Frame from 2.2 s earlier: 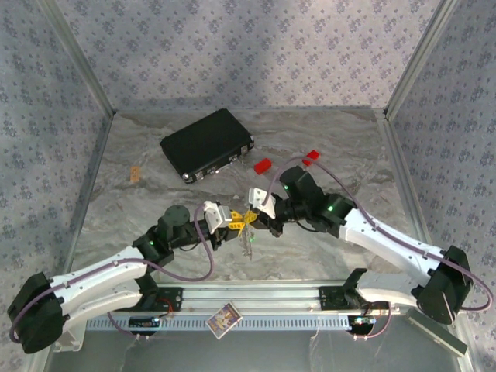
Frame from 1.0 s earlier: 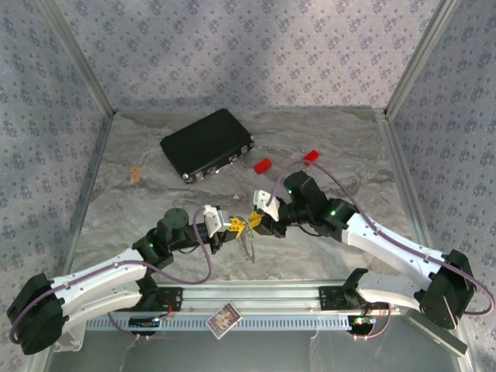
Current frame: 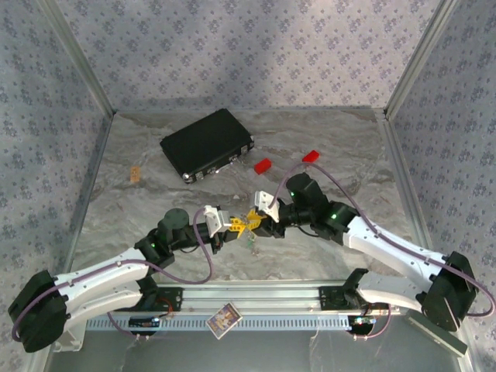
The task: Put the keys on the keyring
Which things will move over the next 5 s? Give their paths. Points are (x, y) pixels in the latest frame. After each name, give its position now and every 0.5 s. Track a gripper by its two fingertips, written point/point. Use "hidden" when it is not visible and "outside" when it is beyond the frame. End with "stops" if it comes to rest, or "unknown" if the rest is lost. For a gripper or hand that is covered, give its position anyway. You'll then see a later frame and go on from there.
key with blue tag: (247, 222) (247, 224) (244, 219) (247, 228) (247, 227) (246, 229) (247, 230) stops

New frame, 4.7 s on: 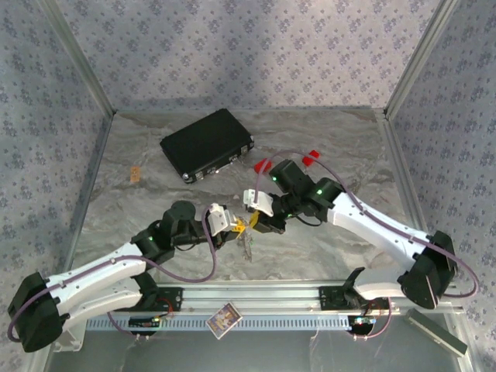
robot's left gripper: (244, 227)/(244, 227) (243, 227)/(243, 227) (243, 226)/(243, 226) (244, 224)/(244, 224) (241, 217)/(241, 217) (242, 220)/(242, 220) (243, 221)/(243, 221) (239, 217)/(241, 222) (240, 222)/(242, 226) stops
robot's right gripper: (251, 227)/(251, 223) (250, 229)/(250, 221) (249, 224)/(249, 224) (255, 226)/(256, 219) (253, 221)/(255, 211) (248, 221)/(249, 212) (244, 222)/(244, 217) (245, 222)/(245, 222) (243, 225)/(243, 225) (250, 230)/(251, 220) (247, 224)/(248, 222)

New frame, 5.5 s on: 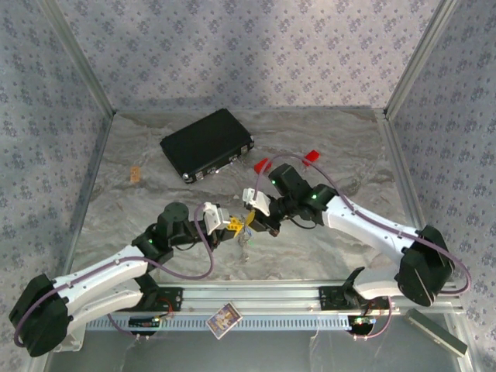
large metal keyring plate: (244, 239) (244, 238) (244, 236) (247, 236) (246, 239) (243, 235) (245, 229) (255, 224) (223, 229) (195, 234) (208, 234)
key with green tag: (249, 241) (247, 240) (245, 239) (249, 240) (248, 242) (244, 240) (245, 236) (255, 229) hidden hidden hidden
robot's left gripper: (242, 226)/(242, 226) (242, 224)/(243, 224) (243, 222)/(243, 222) (243, 223)/(244, 225) (245, 226)/(245, 226) (244, 225)/(244, 225) (243, 222)/(243, 222) (239, 215)/(244, 227) (159, 178)/(185, 186) (140, 183)/(168, 183) (145, 184)/(176, 185)
robot's right gripper: (247, 225)/(247, 225) (251, 228)/(252, 219) (244, 223)/(244, 222) (247, 224)/(247, 223) (252, 230)/(253, 220) (245, 235)/(247, 224) (248, 224)/(249, 223) (251, 214)/(252, 213) (218, 213)/(218, 212) (217, 210)/(217, 210) (256, 220)/(256, 220)

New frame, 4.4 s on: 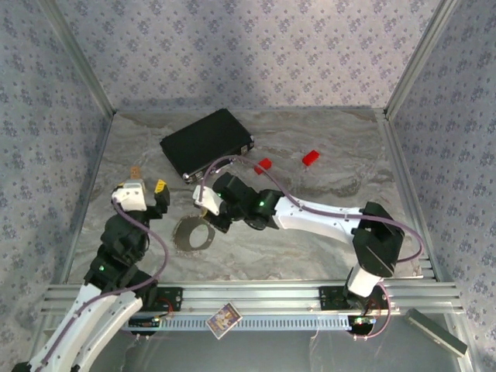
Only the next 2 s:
large metal keyring plate: (193, 234) (205, 234) (217, 233) (225, 233) (225, 233)
robot's left gripper: (132, 182)/(160, 181) (147, 184)/(177, 186) (136, 188)/(167, 186) (135, 191)/(164, 187) (143, 185)/(170, 184)
robot's right gripper: (205, 214)/(205, 214) (249, 220)/(249, 219) (266, 226)/(270, 215) (327, 186)/(341, 184) (340, 181)/(356, 181)

